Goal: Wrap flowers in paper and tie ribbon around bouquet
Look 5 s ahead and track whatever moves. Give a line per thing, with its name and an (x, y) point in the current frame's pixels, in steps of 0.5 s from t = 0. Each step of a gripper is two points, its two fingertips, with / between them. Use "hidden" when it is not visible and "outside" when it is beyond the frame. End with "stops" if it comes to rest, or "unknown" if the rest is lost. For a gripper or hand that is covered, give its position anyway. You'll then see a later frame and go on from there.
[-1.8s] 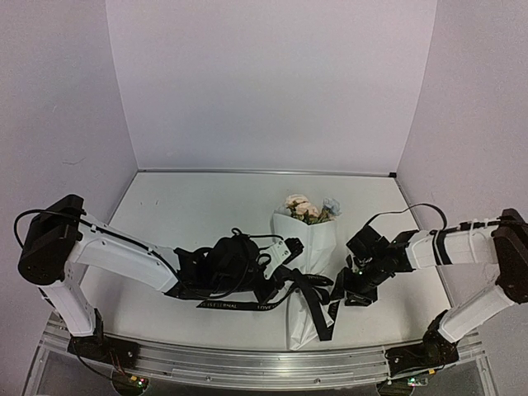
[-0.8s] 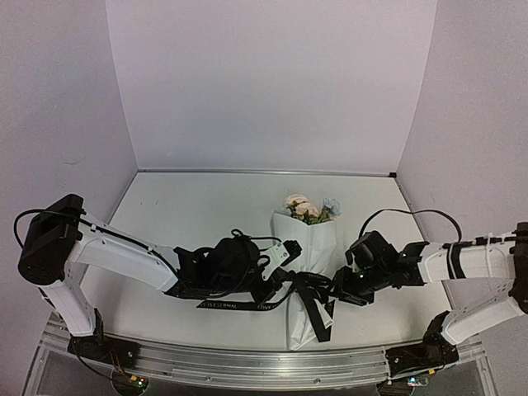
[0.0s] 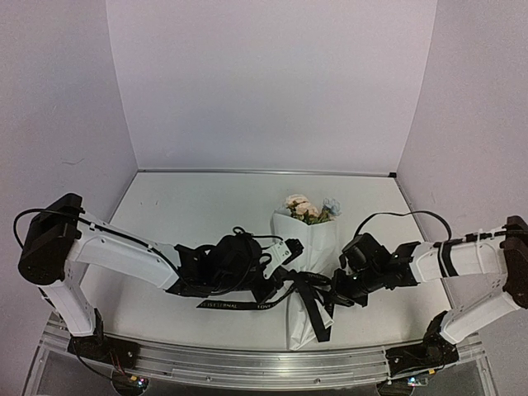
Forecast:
robot's left gripper: (288, 275)/(288, 275) (313, 266)/(314, 266) (304, 286)/(307, 291) (295, 268)/(306, 287) (305, 258)/(316, 281) (312, 269)/(315, 274) (302, 268)/(302, 268) (300, 272)/(300, 272) (293, 280)/(293, 280) (285, 285)/(285, 286) (285, 285)/(285, 285)
robot's right gripper: (326, 299)/(326, 299) (337, 273)/(337, 273) (338, 266)/(338, 266) (333, 265)/(333, 265) (318, 264)/(318, 264) (316, 264)/(316, 264) (329, 267)/(340, 271) (339, 311)/(349, 302) (316, 305)/(325, 287) (347, 307)/(359, 296) (332, 309)/(346, 300)

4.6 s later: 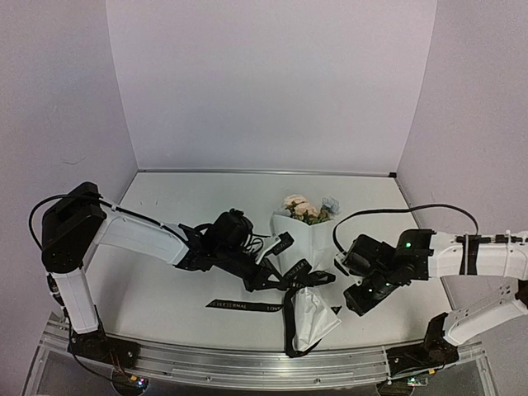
black printed ribbon: (290, 304) (289, 302) (286, 301) (283, 300) (284, 302) (282, 300) (285, 295) (291, 291) (297, 290) (296, 293) (295, 295)
robot's left gripper: (285, 285)/(285, 285) (285, 285)/(285, 285) (285, 284)/(285, 284) (285, 284)/(285, 284) (284, 286)/(284, 286) (286, 282)/(286, 282) (286, 282)/(286, 282) (286, 279)/(286, 279) (278, 271)/(278, 271) (264, 288)/(264, 288) (266, 290)/(266, 290)
robot's right gripper: (348, 306)/(362, 296) (330, 309)/(344, 301) (327, 311)/(338, 306) (335, 309)/(335, 309) (342, 329)/(342, 329) (316, 319)/(316, 319) (339, 271)/(339, 271) (380, 262)/(380, 262) (409, 292)/(409, 292) (410, 303)/(411, 303) (374, 296)/(388, 291)

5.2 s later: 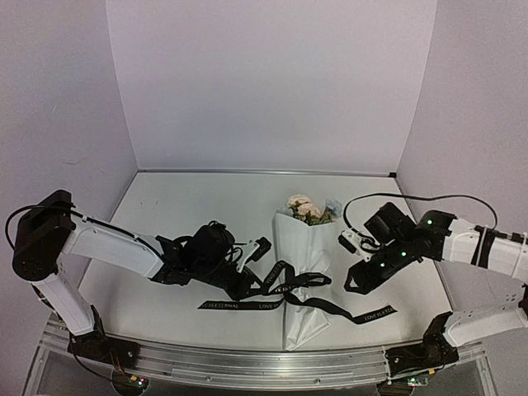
robot's left gripper: (266, 290)/(266, 290) (266, 290)/(266, 290) (266, 290)/(266, 290) (266, 290)/(266, 291) (267, 291)/(267, 291) (267, 288)/(267, 288) (265, 288)/(266, 288) (250, 283)/(256, 287) (277, 243)/(286, 251) (293, 272)/(300, 285) (296, 272)/(302, 283)
robot's right gripper: (346, 288)/(357, 280) (314, 298)/(322, 291) (313, 301)/(319, 297) (312, 303)/(320, 297) (315, 301)/(315, 300) (316, 293)/(316, 293) (323, 281)/(323, 281) (321, 280)/(321, 280) (328, 285)/(328, 285) (326, 282)/(326, 282) (323, 279)/(323, 279)

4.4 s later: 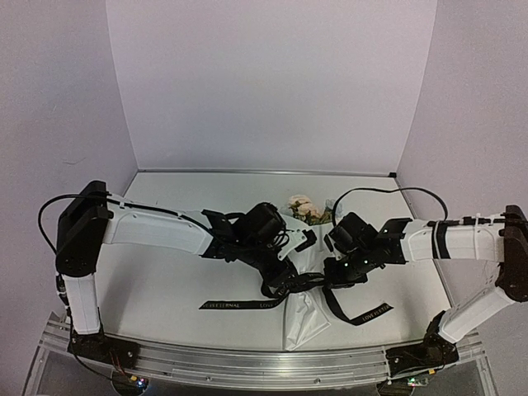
robot's left gripper: (291, 270)/(298, 281) (296, 272)/(303, 285) (300, 275)/(301, 276) (301, 274)/(301, 274) (301, 268)/(301, 268) (304, 276)/(304, 276) (300, 287)/(300, 287) stops
robot's right gripper: (327, 282)/(327, 282) (324, 280)/(324, 280) (319, 279)/(319, 279) (310, 276)/(310, 276) (309, 277)/(309, 277) (307, 275)/(307, 275) (305, 271)/(305, 271) (306, 273)/(311, 274) (310, 271)/(318, 272) (312, 271)/(323, 273) (314, 270)/(318, 271)

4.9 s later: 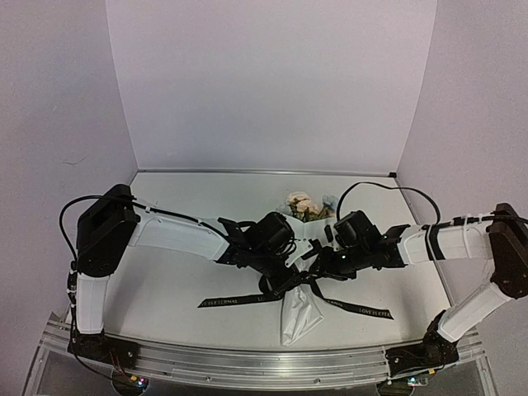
black printed ribbon: (296, 290) (296, 291) (296, 291) (296, 291) (295, 291) (294, 291) (294, 291) (292, 289) (290, 285) (287, 282) (289, 280)
robot's left gripper: (299, 284)/(299, 284) (299, 284)/(300, 284) (299, 284)/(300, 284) (299, 282)/(302, 287) (299, 274)/(304, 282) (303, 261)/(308, 270) (299, 273)/(302, 280) (300, 275)/(300, 275) (299, 259)/(299, 260) (290, 257)/(290, 257) (285, 257)/(285, 257)
robot's right gripper: (311, 269)/(320, 271) (316, 273)/(316, 273) (314, 282)/(314, 282) (312, 285)/(312, 285) (309, 284)/(309, 284) (308, 284)/(308, 284) (309, 285)/(309, 285) (311, 286)/(311, 286) (311, 285)/(311, 285) (320, 284)/(320, 284) (326, 278)/(326, 278)

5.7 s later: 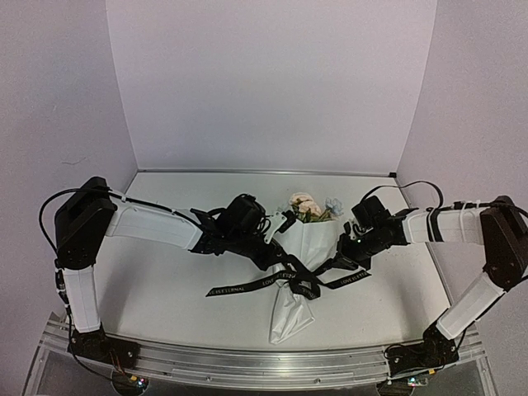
robot's left gripper: (286, 258)/(286, 258) (286, 258)/(286, 258) (286, 258)/(286, 258) (285, 259)/(285, 260) (285, 259)/(285, 260) (275, 256)/(276, 256) (263, 262)/(263, 262) (249, 266)/(250, 266) (257, 262)/(258, 262) (282, 242)/(288, 246) (251, 247)/(268, 249)
robot's right gripper: (332, 264)/(332, 264) (328, 261)/(336, 265) (322, 299)/(331, 295) (312, 304)/(321, 295) (316, 294)/(317, 293) (330, 296)/(330, 296) (340, 290)/(340, 290) (341, 299)/(341, 299) (334, 301)/(334, 301) (333, 294)/(333, 294) (332, 294)/(332, 294)

